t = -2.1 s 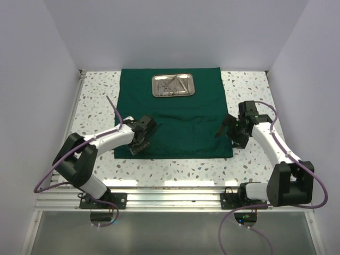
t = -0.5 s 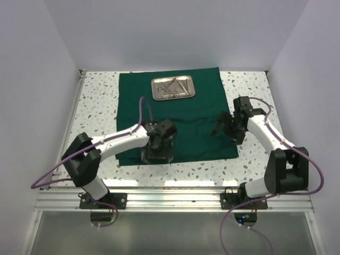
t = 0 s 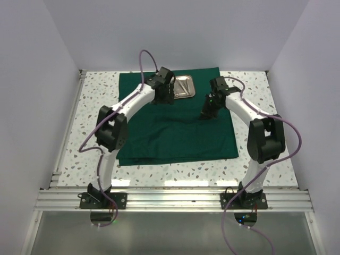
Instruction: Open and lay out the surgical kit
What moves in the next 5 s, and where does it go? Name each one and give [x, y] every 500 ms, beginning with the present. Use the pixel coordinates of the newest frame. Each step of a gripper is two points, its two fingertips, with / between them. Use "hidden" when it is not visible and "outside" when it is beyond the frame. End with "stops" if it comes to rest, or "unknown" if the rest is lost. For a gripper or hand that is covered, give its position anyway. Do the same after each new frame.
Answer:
green surgical cloth: [175, 117] [175, 117] [175, 117] [175, 117] [172, 120] [172, 121] [172, 121] [172, 122] [170, 123] stops
steel tweezers: [188, 86] hidden [188, 86] [188, 87] [188, 91] [187, 91] [186, 92] [186, 92] [185, 93] stops
steel tweezers: [182, 86] [182, 86] [182, 86] [182, 86] [183, 89] [182, 90] [181, 91] stops
steel tweezers: [184, 87] [184, 87] [184, 87] [183, 87] [183, 90] [182, 90] [181, 91] [181, 91] [180, 92] stops
steel scissors: [174, 89] hidden [174, 89] [174, 89] [174, 89] [173, 90] [172, 90] [172, 90] [171, 92] stops
robot's left gripper: [158, 104]/[170, 104] [160, 109]/[171, 109] [152, 105]/[163, 105] [153, 103]/[163, 102] [148, 98]/[159, 97] [137, 99]/[149, 98] [130, 125]/[142, 125] [126, 147]/[137, 146] [121, 150]/[132, 150] [122, 136]/[133, 135] [122, 137]/[132, 137]
robot's right gripper: [200, 119]/[200, 119] [172, 120]/[172, 120] [152, 133]/[152, 133] [158, 154]/[158, 154] [154, 169]/[154, 169] [147, 141]/[164, 136] [174, 90]/[184, 91] [182, 89]/[188, 90] [186, 93]/[191, 94] [185, 91]/[189, 92] [181, 85]/[185, 86]

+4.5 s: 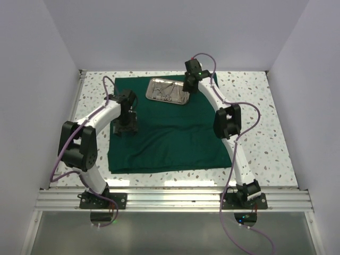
steel instrument tray: [168, 91] [168, 91] [168, 91] [168, 91] [169, 93] [171, 98] stops
steel tweezers: [183, 94] [183, 94] [183, 94] [183, 94] [184, 96] [185, 101] [185, 101] [185, 101] [186, 101] [187, 101] [189, 103]
steel tweezers: [179, 93] [179, 93] [179, 93] [179, 93] [180, 95] [181, 101] [180, 104] [179, 107] stops
steel tweezers: [178, 93] [178, 93] [178, 93] [178, 93] [179, 95] [181, 100] stops
ring-handled steel forceps: [165, 89] [165, 89] [165, 89] [165, 89] [166, 91] [167, 96] stops
steel scissors: [169, 94] [169, 94] [169, 94] [169, 94] [170, 95] [172, 100] stops
ring-handled steel forceps: [158, 91] [158, 91] [158, 91] [158, 91] [158, 93] [160, 98] stops
robot's left gripper: [122, 136]/[133, 135] [122, 137]/[132, 137] [121, 138]/[131, 137] [121, 138]/[131, 137] [121, 139]/[131, 139] [124, 123]/[134, 123] [126, 120]/[136, 120] [125, 123]/[135, 123] [125, 125]/[135, 125] [125, 125]/[135, 125] [128, 112]/[139, 112]
robot's right gripper: [185, 91]/[189, 92] [181, 85]/[185, 86] [180, 90]/[184, 90] [182, 92]/[188, 93] [185, 97]/[185, 97] [180, 98]/[189, 99] [174, 96]/[190, 96] [179, 103]/[185, 103] [184, 105]/[187, 105] [186, 106]/[186, 106] [189, 107]/[189, 107]

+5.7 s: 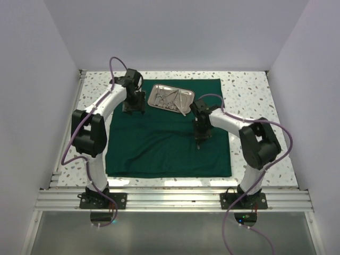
steel tweezers: [179, 107] [179, 107] [179, 107] [179, 107] [179, 107] [179, 107] [184, 112] [194, 125] [194, 135] stops
robot's left gripper: [132, 114]/[143, 114] [132, 122]/[142, 122] stops
robot's right gripper: [198, 142]/[198, 142] [190, 147]/[208, 146] [173, 101]/[190, 101] [174, 112]/[187, 111] [176, 111]/[183, 111] [179, 111]/[179, 111] [181, 109]/[182, 109] [194, 131]/[194, 131] [190, 136]/[199, 135] [177, 100]/[191, 99] [178, 103]/[191, 102]

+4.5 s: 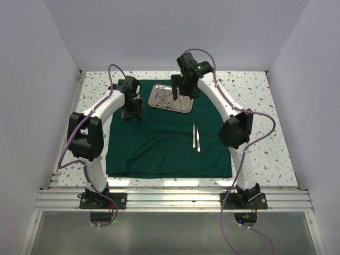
steel tweezers: [181, 100] [181, 100] [181, 100] [184, 100] [192, 104] [197, 132] [194, 138] stops
steel scissors: [173, 100] [173, 100] [173, 100] [173, 100] [173, 100] [173, 100] [173, 100] [171, 100] [169, 100] [166, 101] [163, 102]
robot's left gripper: [131, 121]/[140, 121] [131, 121]/[140, 121] [131, 122]/[140, 122] [130, 123]/[140, 123] [132, 104]/[149, 103] [145, 85]/[160, 84] [165, 87]/[178, 90] [167, 91]/[177, 94] [171, 92]/[171, 92] [167, 96]/[168, 96] [166, 89]/[167, 90]
robot's right gripper: [176, 99]/[191, 98] [178, 102]/[190, 101] [178, 99]/[187, 99] [182, 98]/[183, 98] [192, 96]/[193, 96] [191, 128]/[204, 128] [195, 128]/[210, 127] [202, 139]/[218, 140] [204, 140]/[219, 141] [203, 141]/[217, 142] [202, 142]/[216, 143]

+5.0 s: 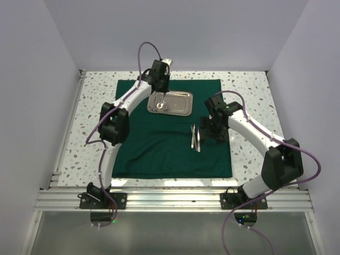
ring-handled steel forceps: [163, 100] [166, 102] [170, 105] [173, 106] [173, 106] [173, 105] [169, 103] [172, 126] [176, 149] stops
steel scissors: [163, 102] [167, 105] [171, 108] [175, 109] [175, 108] [174, 106] [173, 104] [173, 104] [173, 104] hidden [173, 104]
robot's left gripper: [166, 89]/[167, 90] [163, 93]/[168, 94] [166, 100]/[173, 102] [177, 103]/[185, 106] [178, 103]/[181, 104] [179, 101]/[179, 101] [170, 101]/[170, 101] [169, 124]/[169, 124] [172, 139]/[185, 139] [169, 93]/[181, 94] [174, 96]/[185, 100]
robot's right gripper: [202, 142]/[216, 143] [201, 144]/[215, 146] [207, 151]/[221, 155] [210, 154]/[225, 158] [210, 156]/[225, 160] [210, 156]/[225, 160] [207, 145]/[221, 148] [205, 143]/[219, 144] [210, 153]/[225, 154] [213, 152]/[228, 154] [213, 153]/[228, 155]

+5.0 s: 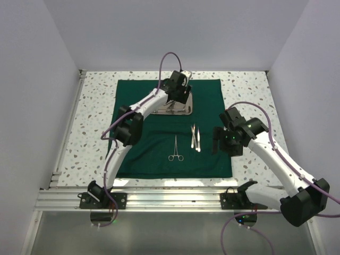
steel scissors: [173, 104] [172, 104] [172, 104] [168, 110] [164, 117] [166, 130] [168, 144] stops
robot's left gripper: [174, 96]/[185, 100] [175, 96]/[179, 98] [176, 97]/[176, 97] [175, 97]/[175, 97] [167, 109]/[167, 109] [169, 128]/[176, 128] [162, 95]/[169, 96] [155, 103]/[162, 104] [155, 103]/[158, 104] [157, 102]/[157, 102] [159, 102]/[159, 102]
robot's right gripper: [213, 153]/[228, 155] [211, 152]/[226, 154] [207, 149]/[222, 151] [204, 147]/[219, 149] [204, 147]/[218, 148] [206, 150]/[221, 151] [208, 151]/[223, 151] [209, 151]/[223, 152] [208, 150]/[222, 151] [207, 150]/[222, 150] [206, 147]/[220, 148]

